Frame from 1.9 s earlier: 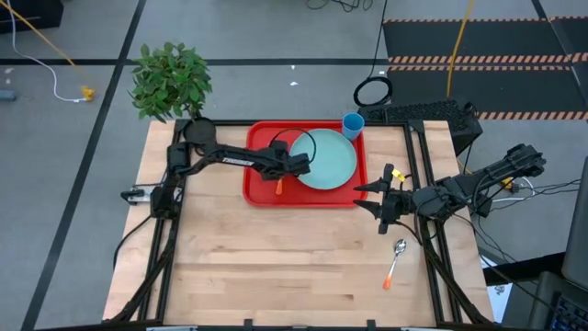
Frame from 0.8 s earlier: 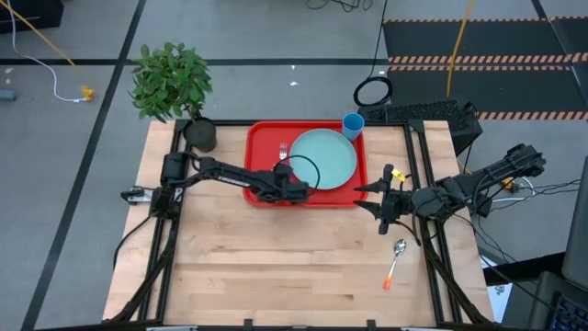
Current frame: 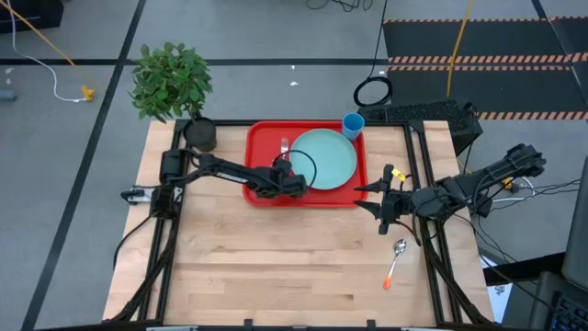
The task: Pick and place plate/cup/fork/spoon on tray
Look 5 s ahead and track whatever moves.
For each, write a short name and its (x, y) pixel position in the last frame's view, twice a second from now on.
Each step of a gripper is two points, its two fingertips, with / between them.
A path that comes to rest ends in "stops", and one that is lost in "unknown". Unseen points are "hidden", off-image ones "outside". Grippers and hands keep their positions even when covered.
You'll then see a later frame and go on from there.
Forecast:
spoon with orange handle: (394, 264) (394, 264) (394, 264) (394, 264) (394, 264) (392, 263) (389, 262) (386, 257) (384, 250) (381, 242) (381, 243)
robot's left gripper: (284, 177)/(285, 177) (288, 164)/(288, 164) (290, 159)/(290, 159) (291, 161)/(292, 163) (291, 166)/(292, 167) stops
robot's right gripper: (354, 200)/(354, 188) (351, 202)/(353, 191) (358, 221)/(361, 213) (382, 253)/(388, 249) (398, 265)/(405, 261) (387, 260)/(395, 257) (382, 254)/(388, 252) (381, 240)/(383, 239) (376, 234)/(376, 234) (374, 236)/(374, 236) (372, 239)/(376, 237)

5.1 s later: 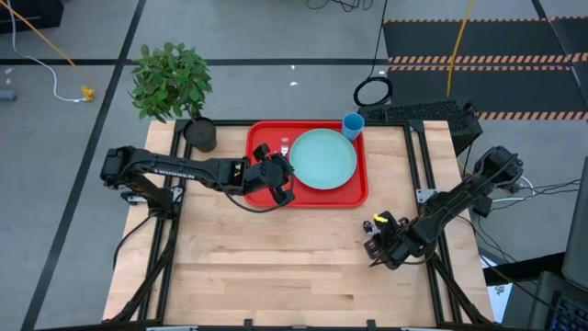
spoon with orange handle: (381, 243) (381, 243) (382, 243) (382, 243) (380, 242) (371, 230) (359, 208) (345, 181) (339, 172) (333, 166) (328, 163)
robot's left gripper: (293, 167)/(294, 169) (293, 167)/(294, 169) (293, 167)/(294, 169) (294, 167)/(295, 168) (294, 167)/(295, 168) (295, 167)/(295, 168) (296, 166)/(296, 168) (307, 174)/(309, 177) (323, 169)/(329, 182) (334, 162)/(340, 175) (335, 159)/(339, 167)
robot's right gripper: (373, 240)/(377, 238) (374, 243)/(378, 240) (372, 239)/(376, 235) (374, 239)/(376, 237) (373, 236)/(373, 236) (364, 226)/(364, 226) (350, 199)/(350, 199) (342, 176)/(342, 176) (336, 169)/(336, 169) (333, 161)/(333, 161) (327, 156)/(327, 156)

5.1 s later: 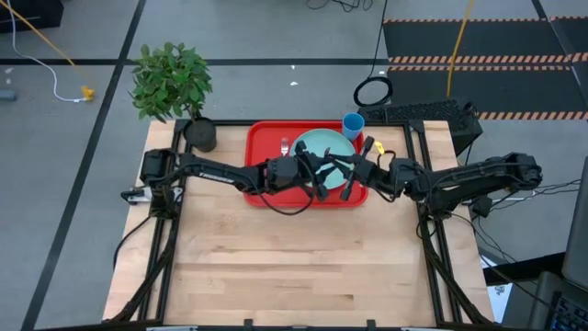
spoon with orange handle: (327, 162) (324, 163) (321, 165) (318, 171) (318, 172) (320, 173) (321, 172) (327, 157) (331, 152) stops
robot's left gripper: (335, 160)/(338, 166) (334, 163)/(335, 164) (318, 164)/(318, 164) (320, 173)/(320, 174) (321, 176)/(321, 176) (325, 177)/(325, 178) (324, 173)/(325, 178) (315, 158)/(319, 167) (330, 146)/(335, 155) (330, 141)/(336, 149) (333, 145)/(334, 146)
robot's right gripper: (327, 155)/(327, 155) (327, 157)/(327, 156) (325, 164)/(327, 159) (321, 174)/(322, 169) (321, 177)/(321, 172) (318, 178)/(318, 175) (317, 176)/(317, 176) (327, 156)/(327, 156) (333, 148)/(333, 148) stops

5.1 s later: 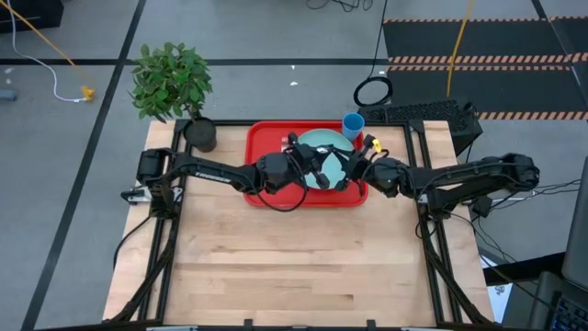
spoon with orange handle: (329, 154) (329, 153) (334, 147) (334, 148) (334, 148) (331, 149) (330, 149) (331, 148) (327, 149) (307, 149) (283, 150)
robot's left gripper: (333, 145)/(333, 146) (332, 144)/(333, 146) (330, 140)/(336, 147) (331, 138)/(336, 143) (332, 138)/(335, 142) (333, 139)/(336, 143) (332, 138)/(335, 142) (335, 141)/(335, 142) (334, 142)/(334, 142) (315, 141)/(315, 141) (285, 149)/(285, 149)
robot's right gripper: (332, 149)/(332, 149) (337, 145)/(337, 145) (342, 140)/(342, 140) (341, 141)/(341, 141) (340, 142)/(340, 142) (338, 143)/(338, 143) (338, 142)/(338, 142) (339, 141)/(339, 141) (334, 148)/(339, 142) (333, 153)/(339, 143) (342, 156)/(345, 146)

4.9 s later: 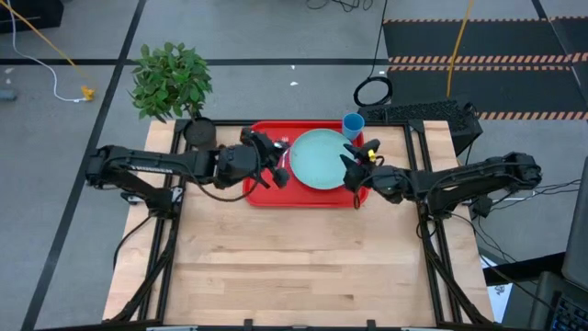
spoon with orange handle: (284, 150) (280, 152) (276, 153) (272, 156) (269, 166) (267, 161) stops
robot's left gripper: (290, 144)/(290, 144) (286, 158)/(286, 158) (268, 134)/(268, 134) (275, 155)/(275, 155) (269, 165)/(269, 165) (267, 157)/(268, 157) stops
robot's right gripper: (339, 155)/(343, 145) (352, 161)/(356, 149) (353, 157)/(358, 145) (353, 154)/(360, 142) stops

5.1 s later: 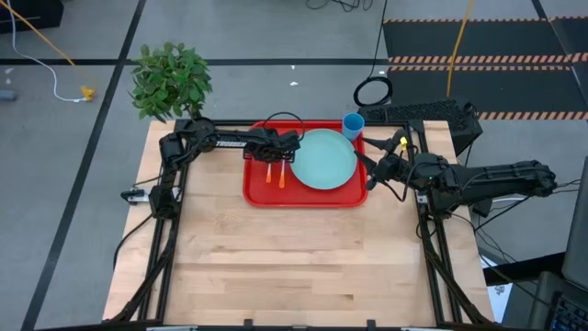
robot's left gripper: (268, 154)/(272, 155) (271, 150)/(273, 150) (270, 144)/(270, 144) (257, 155)/(257, 155) (273, 193)/(273, 193) (270, 204)/(270, 204) (256, 203)/(256, 204) (256, 202)/(256, 203) (257, 194)/(257, 195) stops
robot's right gripper: (355, 150)/(361, 138) (355, 150)/(361, 138) (354, 152)/(361, 142) (349, 170)/(350, 167) (350, 188)/(350, 188) (356, 193)/(356, 193) (360, 193)/(360, 192) (364, 194)/(364, 194) (368, 205)/(368, 204) stops

